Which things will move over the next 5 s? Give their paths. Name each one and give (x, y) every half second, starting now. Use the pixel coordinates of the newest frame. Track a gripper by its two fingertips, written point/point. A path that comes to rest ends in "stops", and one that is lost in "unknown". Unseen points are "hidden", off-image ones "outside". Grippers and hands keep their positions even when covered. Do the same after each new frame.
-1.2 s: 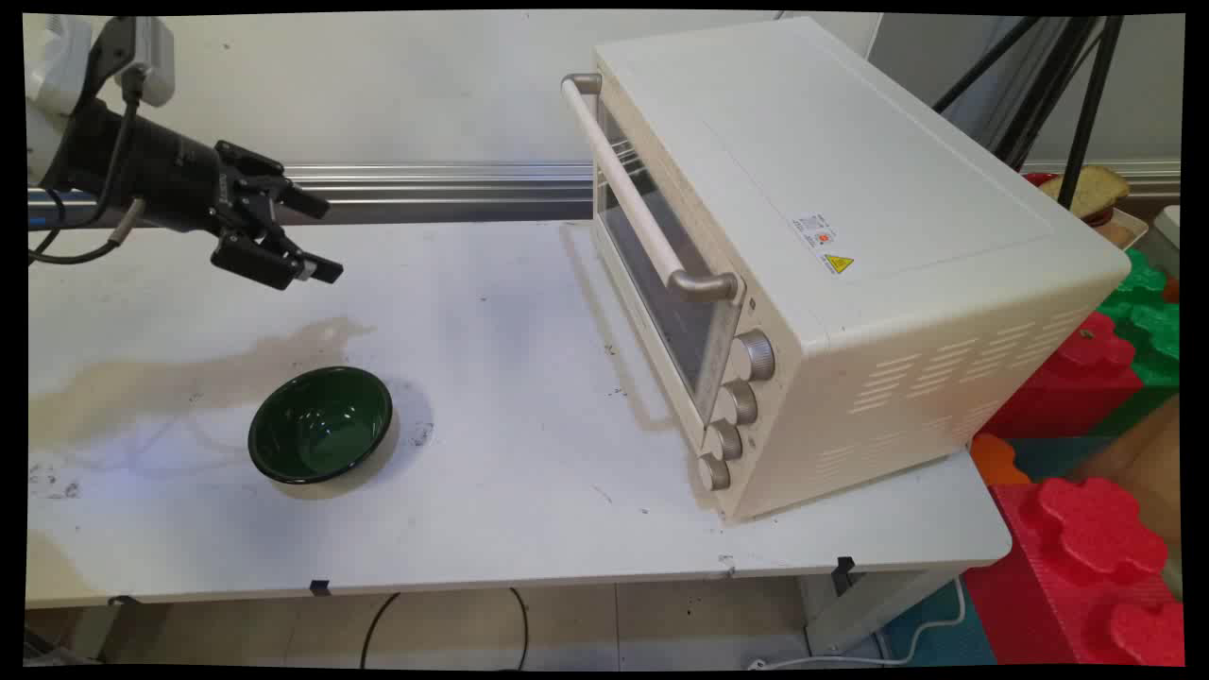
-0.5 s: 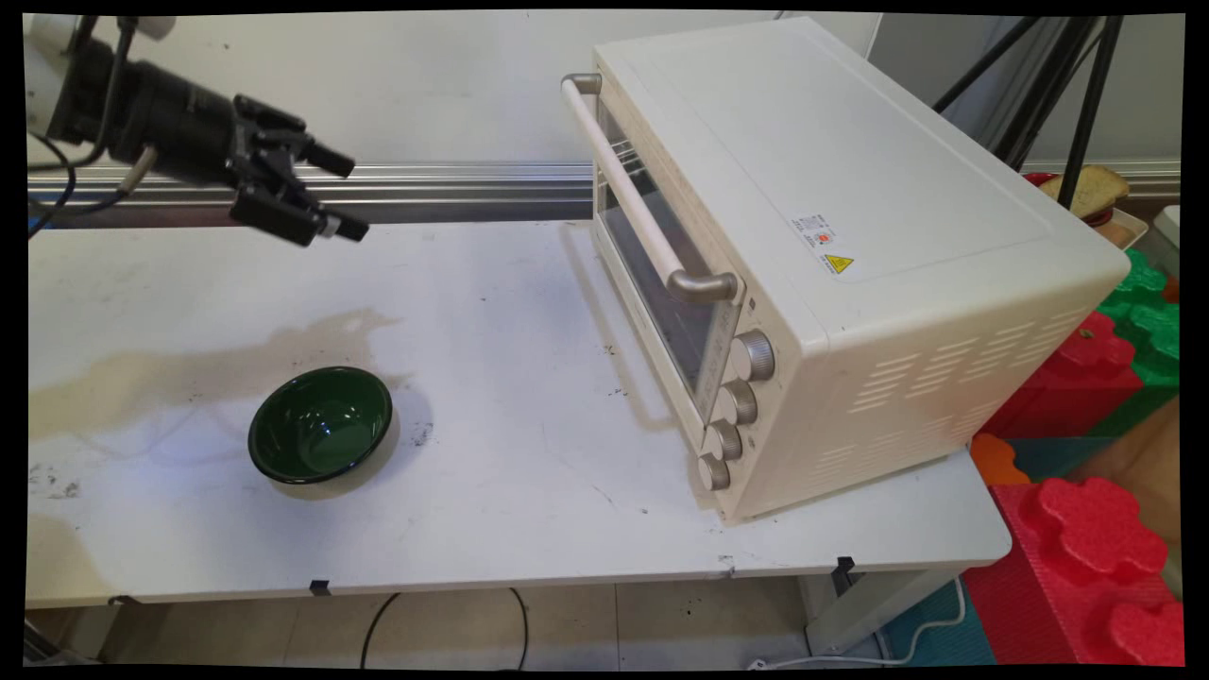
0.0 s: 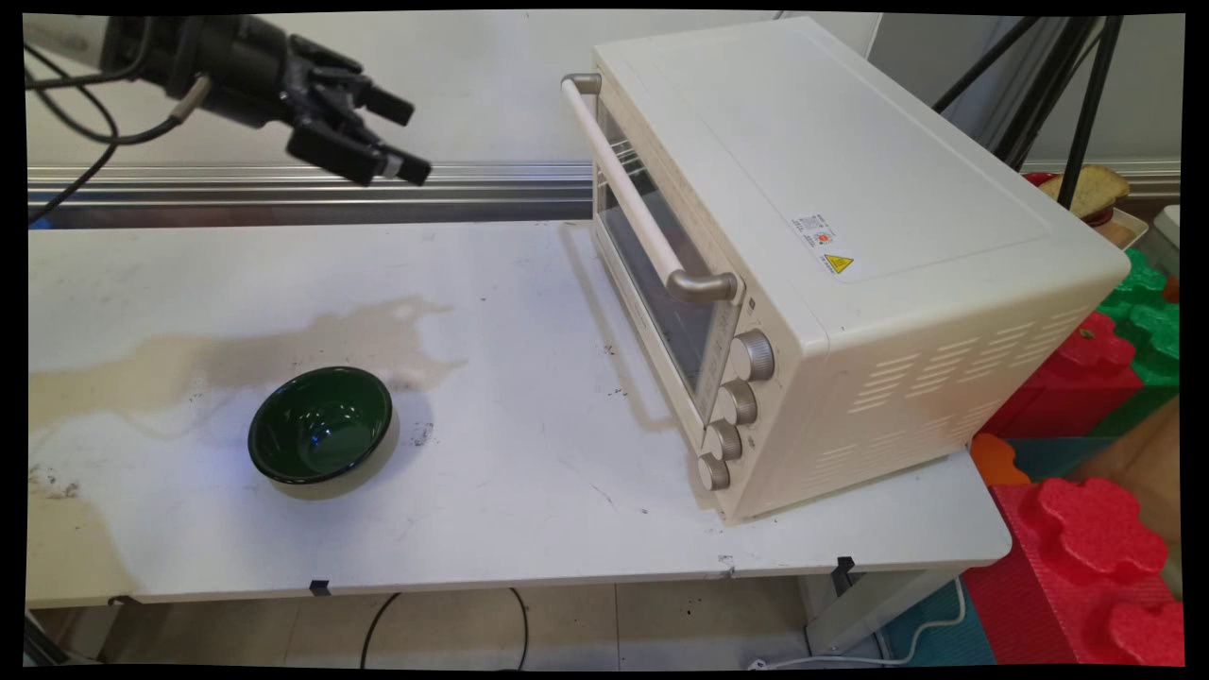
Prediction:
toaster oven glass door with handle: (654, 246) (654, 246) (654, 246) (654, 246) (654, 246) (654, 246) (654, 246) (646, 248) (625, 256) (600, 267) (578, 284)
black two-finger gripper: (425, 174)/(410, 115) (504, 147)/(485, 92) (576, 133)/(552, 80) (616, 139)/(599, 101) (633, 138)/(620, 124) (642, 154)/(629, 147) (649, 175)/(636, 169) (641, 197)/(628, 191) (604, 222)/(592, 215) (563, 251)/(551, 243) (524, 283)/(513, 274)

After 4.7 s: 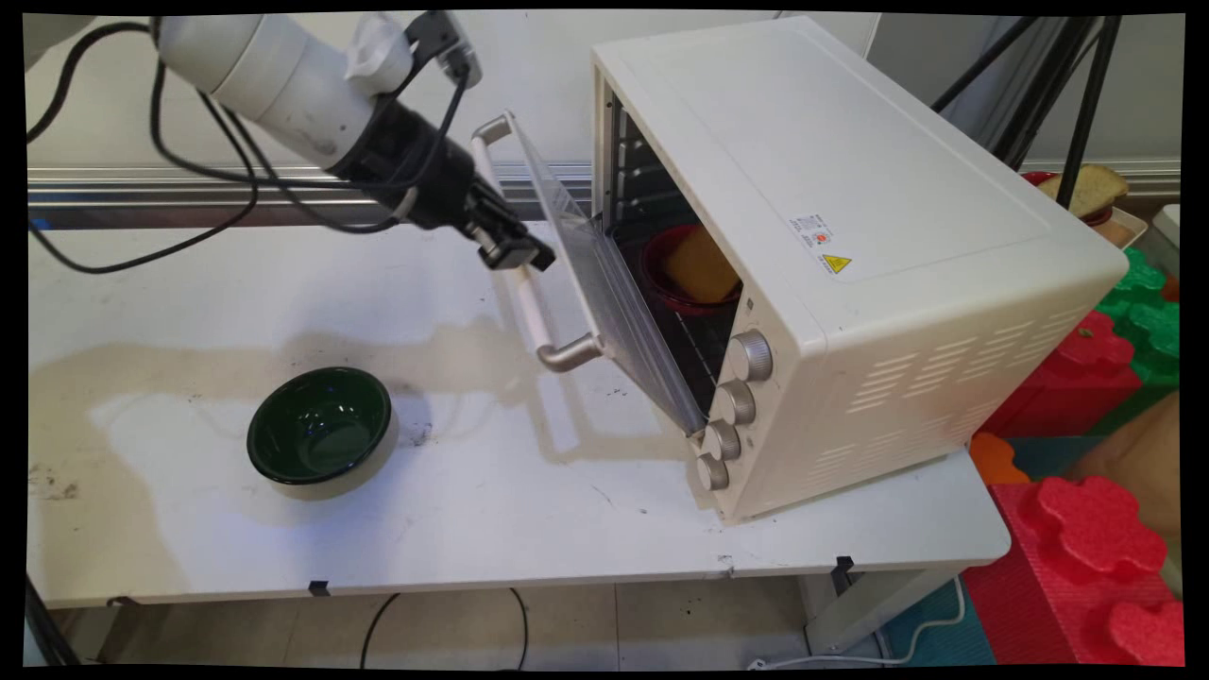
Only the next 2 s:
toaster oven glass door with handle: (591, 272) (572, 290) (559, 306) (551, 328) (548, 338)
black two-finger gripper: (548, 261)/(536, 253) (512, 294)/(501, 285) (487, 331)/(478, 319) (468, 368)/(462, 355) (463, 395)/(457, 380)

